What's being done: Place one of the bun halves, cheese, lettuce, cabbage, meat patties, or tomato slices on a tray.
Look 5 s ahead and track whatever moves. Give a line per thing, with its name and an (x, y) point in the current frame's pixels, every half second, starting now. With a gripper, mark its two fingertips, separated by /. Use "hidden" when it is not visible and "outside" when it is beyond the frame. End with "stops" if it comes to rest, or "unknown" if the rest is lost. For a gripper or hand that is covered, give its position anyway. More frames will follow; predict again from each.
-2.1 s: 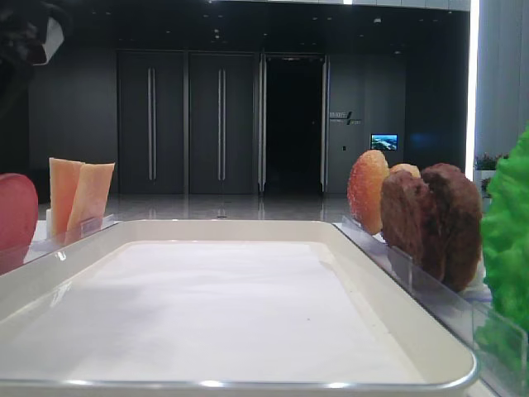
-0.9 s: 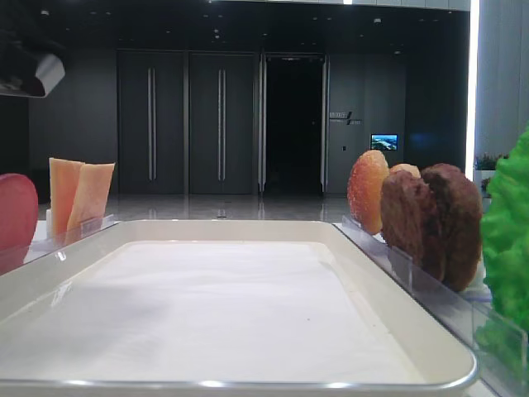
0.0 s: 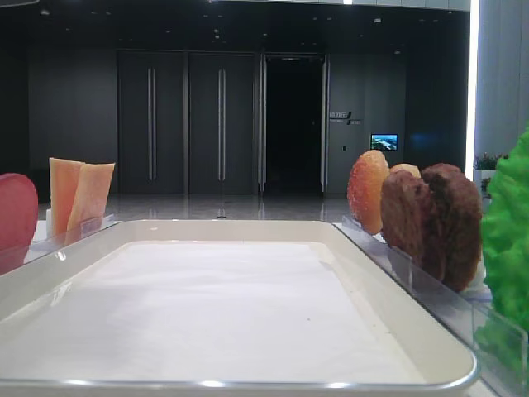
bun half with pale cut face: hidden (28, 174) (169, 205) (207, 254) (215, 262) (193, 272) (172, 316) stops
black gripper: outside outside (132, 172)/(174, 160) (168, 221)/(208, 207) (174, 232)/(215, 217) (140, 259)/(232, 209) (93, 241)/(202, 197) (40, 186)/(147, 161) (7, 142)/(107, 119) (0, 122)/(41, 101) outside

